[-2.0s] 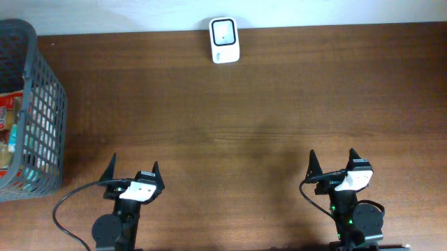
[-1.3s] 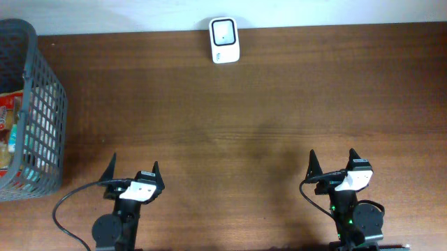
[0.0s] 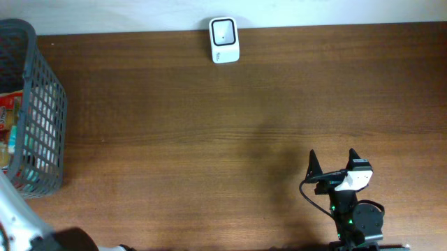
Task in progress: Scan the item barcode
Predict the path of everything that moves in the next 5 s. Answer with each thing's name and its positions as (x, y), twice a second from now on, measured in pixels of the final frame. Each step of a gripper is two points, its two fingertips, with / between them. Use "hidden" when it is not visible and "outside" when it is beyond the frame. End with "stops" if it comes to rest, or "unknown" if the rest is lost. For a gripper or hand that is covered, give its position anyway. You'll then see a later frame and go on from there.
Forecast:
small teal tissue pack: (18, 140) (18, 140) hidden (159, 91) (195, 116) (220, 133) (220, 132) (220, 131) (220, 131) (220, 131) (230, 132)
orange spaghetti packet: (9, 135) (9, 135) (9, 135) (9, 135) (9, 135) (9, 135) (9, 135) (9, 135) (78, 121) (163, 104) (199, 128)
left gripper: outside (6, 134)/(17, 137) outside (159, 73)/(158, 85) (199, 99)/(195, 110) (177, 119)/(176, 126) (98, 122)/(104, 127) (19, 125)/(33, 127) (72, 115)/(87, 117) (157, 102)/(173, 106) (205, 79)/(208, 95)

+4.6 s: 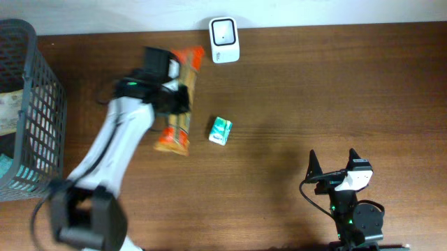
small teal tissue pack: (220, 131) (232, 132) stops
orange spaghetti packet: (180, 100) (204, 135) stops
left gripper: (175, 100)/(190, 103) (213, 73)/(213, 93) (10, 73)/(25, 70) (5, 101)/(20, 100) (31, 118)/(43, 120) (100, 116)/(106, 125) (169, 115)/(169, 130) (180, 61)/(177, 86) outside (3, 152)/(15, 155) (4, 152)/(13, 155)

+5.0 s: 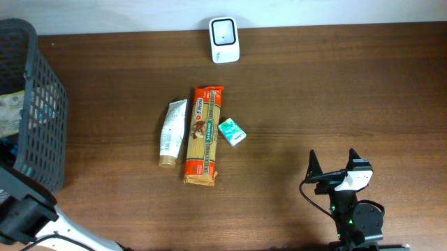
mint green wipes pouch: (13, 164) (138, 50) (263, 144) stops
pale yellow snack bag: (20, 112) (20, 112) (20, 112) (20, 112) (20, 112) (20, 112) (20, 112) (20, 112) (20, 112) (18, 103) (3, 52)
left gripper: (4, 152)/(13, 155) (135, 36)/(137, 50) (272, 137)/(263, 139) (275, 124)/(261, 135) (275, 131)/(261, 142) (254, 63)/(242, 81) (87, 19)/(91, 33) (15, 68)/(29, 73) (8, 90)/(22, 91) (10, 91)/(20, 92) outside

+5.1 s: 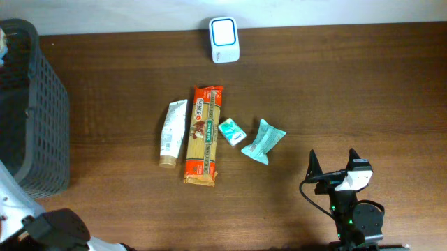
mint green wipes pouch: (263, 142) (263, 142) (263, 142) (263, 142) (263, 142) (263, 142) (263, 142) (263, 146) (265, 144) (271, 139) (279, 133)
pale yellow snack bag: (1, 45) (120, 97) (143, 112) (149, 116) stops
gray plastic basket: (31, 112) (31, 112) (31, 112) (22, 113) (7, 117) stops
left gripper: outside (78, 64)/(77, 79) (92, 68)/(94, 92) (71, 77)/(75, 102) (109, 48)/(109, 77) stops
right gripper: (312, 150)/(352, 149) (312, 150)/(352, 149) (312, 150)/(352, 149) (312, 150)/(352, 149) (312, 150)/(352, 149) (308, 151)/(347, 148) (283, 122)/(284, 107) (267, 141)/(262, 131) (271, 136)/(266, 129) (279, 129)/(275, 123) (289, 122)/(287, 115)

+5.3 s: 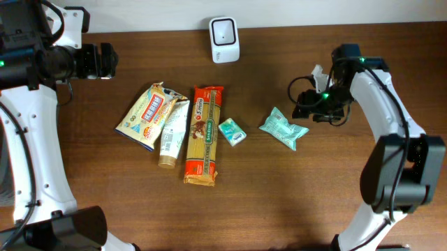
small teal tissue pack: (232, 132) (232, 132) (232, 132) (232, 132) (232, 132) (232, 132) (232, 132) (232, 132) (233, 131) (236, 129) (242, 125)
mint green wipes pouch: (284, 129) (278, 130) (278, 46) (244, 20) (248, 16) (250, 14) hidden hidden hidden hidden (331, 143)
right gripper: (296, 118)/(295, 109) (288, 133)/(288, 128) (278, 57)/(281, 47) (247, 21)/(252, 20) (250, 24)/(255, 20) (249, 39)/(254, 33) (244, 74)/(245, 66) (239, 109)/(236, 100) (239, 132)/(234, 121) stops

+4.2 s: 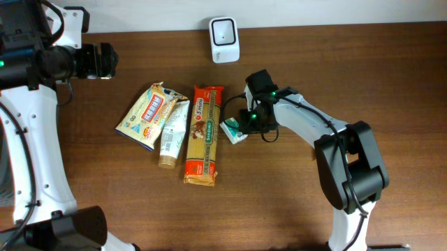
small teal tissue pack: (233, 130) (239, 127) (250, 123) (252, 121) (247, 120) (242, 63) (251, 4) (223, 31) (231, 36) (308, 135) (308, 135)
right gripper: (242, 133)/(237, 121) (242, 132)/(237, 121) (252, 127)/(248, 117) (256, 125)/(254, 115) (252, 125)/(253, 117) (247, 74)/(247, 69) (249, 14)/(256, 10) (219, 34)/(226, 30) (228, 40)/(234, 34) (305, 131)/(312, 128) (193, 125)/(213, 123)

